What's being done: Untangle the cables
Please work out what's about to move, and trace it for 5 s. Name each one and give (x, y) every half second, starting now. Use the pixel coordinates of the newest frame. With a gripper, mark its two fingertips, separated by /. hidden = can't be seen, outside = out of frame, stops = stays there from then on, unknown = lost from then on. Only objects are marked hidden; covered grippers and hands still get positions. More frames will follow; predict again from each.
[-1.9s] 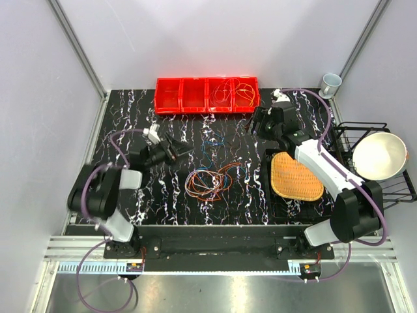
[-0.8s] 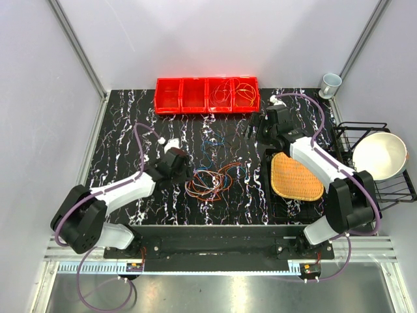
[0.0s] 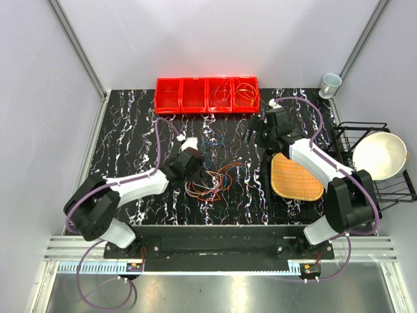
blue cable: (216, 156) (216, 156) (212, 130) (207, 129) (206, 164) (212, 170) (214, 171) (218, 176) (215, 166) stops
orange cable: (212, 183) (212, 183) (210, 191) (208, 196) stops
thin dark brown cable: (230, 147) (230, 147) (229, 153) (228, 157) stops
left gripper: (200, 166)/(203, 178) (208, 160)/(208, 166) (192, 132)/(193, 136) (184, 123)/(185, 126) (192, 148)/(192, 151) (203, 149)/(203, 152) (209, 150)/(209, 152) (213, 152)/(213, 154) (208, 151)/(206, 156) (209, 159)/(200, 171) (213, 159)/(202, 174)
right gripper: (244, 140)/(253, 145) (244, 141)/(254, 147) (246, 140)/(256, 146) (246, 139)/(257, 146) (237, 141)/(250, 149) (223, 150)/(239, 157) (215, 156)/(229, 162) (214, 156)/(220, 160) (216, 152)/(218, 154) (216, 149)/(218, 151) (214, 147)/(216, 149)

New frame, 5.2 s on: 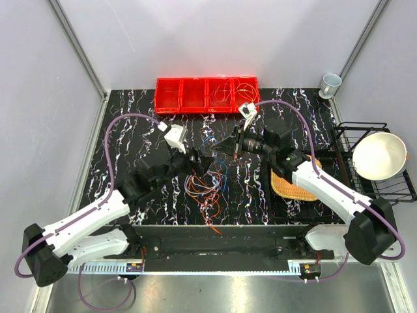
blue cable: (216, 164) (216, 166) (214, 164) (214, 163) (217, 165) (211, 166) (213, 165) (214, 164) (210, 162) (201, 142) (194, 102)
left gripper: (214, 158)/(204, 173) (219, 158)/(213, 173) (214, 156)/(213, 172) (211, 155)/(211, 171) (212, 155)/(211, 171) (214, 154)/(212, 170) (212, 160)/(211, 169) (206, 160)/(206, 165) (201, 156)/(201, 159) (190, 131)/(191, 133) (185, 89)/(185, 91)
right gripper: (213, 147)/(215, 148) (212, 147)/(214, 148) (212, 147)/(214, 148) (212, 147)/(214, 148) (212, 147)/(214, 148) (212, 147)/(214, 148) (212, 146)/(214, 148) (210, 145)/(215, 149) (211, 146)/(225, 156) (231, 151)/(245, 164) (234, 164)/(247, 176)

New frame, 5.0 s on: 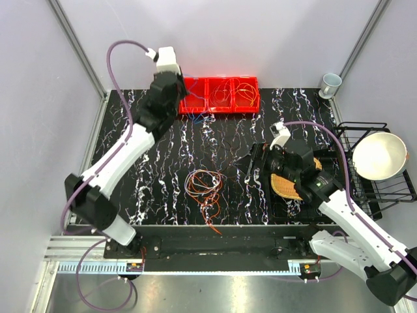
blue cable: (194, 104) (191, 85) (193, 89) stops
thin dark brown cable: (228, 157) (228, 157) (228, 157) (228, 157) (228, 157) (228, 157) (228, 157) (228, 157) (228, 157) (229, 152) (230, 146)
left gripper: (184, 91)/(185, 93) (185, 70)/(186, 72) (187, 77)/(188, 79) (186, 80)/(187, 83) (188, 73)/(194, 88) (183, 74)/(193, 95) (184, 108)/(192, 128) (184, 135)/(194, 156) (184, 142)/(194, 163) stops
right gripper: (235, 163)/(248, 175) (233, 169)/(246, 179) (230, 173)/(243, 182) (228, 171)/(241, 181) (228, 170)/(240, 181) (228, 170)/(241, 180) (228, 174)/(240, 182) (229, 178)/(239, 184) (230, 175)/(236, 179) (230, 160)/(234, 163) (229, 143)/(232, 145)

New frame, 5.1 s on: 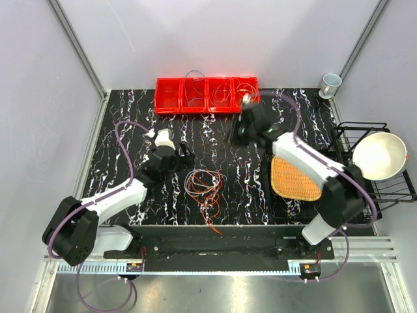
thin dark brown cable: (231, 145) (252, 68) (238, 160) (238, 160) (233, 169) (230, 168) (228, 169) (226, 168) (224, 168) (223, 168) (223, 161)
right gripper: (229, 140)/(231, 142) (245, 76)/(247, 78) (234, 107)/(239, 111) (231, 143)/(240, 148) (231, 157)/(240, 163) (226, 180)/(238, 190) (219, 174)/(232, 185) (215, 162)/(226, 173) (211, 161)/(221, 169) (213, 164)/(216, 167) (215, 156)/(217, 158)

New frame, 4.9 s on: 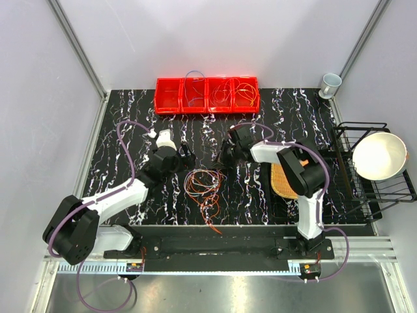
thin dark brown cable: (223, 168) (223, 146) (238, 112) (244, 91) (247, 83) (249, 85) (253, 78) (253, 75) (249, 83) (248, 90) (245, 94)
right gripper: (214, 164)/(216, 166) (218, 138)/(220, 140) (235, 100)/(237, 102) (243, 80)/(245, 82) (249, 75)/(250, 77) (252, 80)/(253, 81) (252, 76)/(253, 78) (248, 77)/(250, 79) (243, 88)/(245, 89) (239, 97)/(243, 99) (234, 88)/(244, 89)

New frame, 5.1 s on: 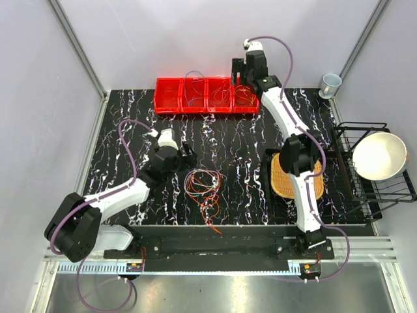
white cable: (203, 182) (203, 182) (203, 182) (203, 182) (203, 182) (202, 181) (201, 180) (199, 171) (196, 153) (197, 159) (197, 158)
left gripper: (186, 143)/(196, 163) (189, 145)/(198, 165) (190, 156)/(197, 175) (198, 163)/(197, 178) (201, 166)/(194, 180) (202, 166)/(195, 177) (202, 165)/(197, 173) (198, 159)/(195, 164) (186, 147)/(185, 150) (186, 154)/(185, 157) (187, 153)/(186, 156)
right gripper: (233, 84)/(244, 85) (234, 120)/(246, 123) (231, 163)/(244, 169) (231, 168)/(246, 174) (231, 168)/(246, 175) (231, 169)/(246, 175) (231, 171)/(246, 177) (231, 172)/(246, 177) (229, 170)/(243, 175) (218, 160)/(235, 166) (211, 156)/(229, 162)

